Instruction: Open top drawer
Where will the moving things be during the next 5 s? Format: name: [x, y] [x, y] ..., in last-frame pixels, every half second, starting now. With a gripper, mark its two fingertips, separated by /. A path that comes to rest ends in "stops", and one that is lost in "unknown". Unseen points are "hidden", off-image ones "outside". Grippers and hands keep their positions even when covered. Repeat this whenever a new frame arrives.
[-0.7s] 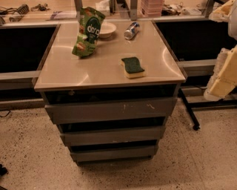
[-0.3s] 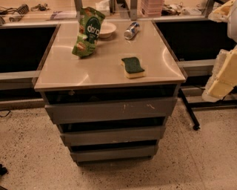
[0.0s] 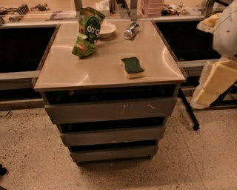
robot gripper: [198, 27]/[194, 106] [173, 52]/[172, 123] [156, 73]/[156, 138] [148, 86]/[149, 144] [144, 91]/[147, 146] [143, 93]/[147, 146] [141, 96]/[147, 145] [142, 96]/[148, 143] [142, 95]/[147, 140] [139, 95]/[144, 137] [134, 95]/[140, 135]

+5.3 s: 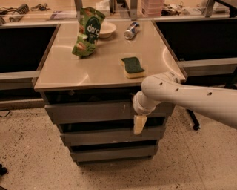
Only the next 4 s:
gray top drawer: [111, 106] [111, 107] [111, 108] [111, 110] [111, 110] [111, 111] [111, 113] [111, 116] [111, 117]
robot gripper: [131, 95]/[137, 133] [131, 96]/[138, 134] [133, 98]/[140, 137] [134, 101]/[143, 141] [134, 103]/[146, 143] [133, 104]/[148, 146] [132, 108]/[149, 148] [131, 112]/[149, 149] [131, 116]/[150, 149]

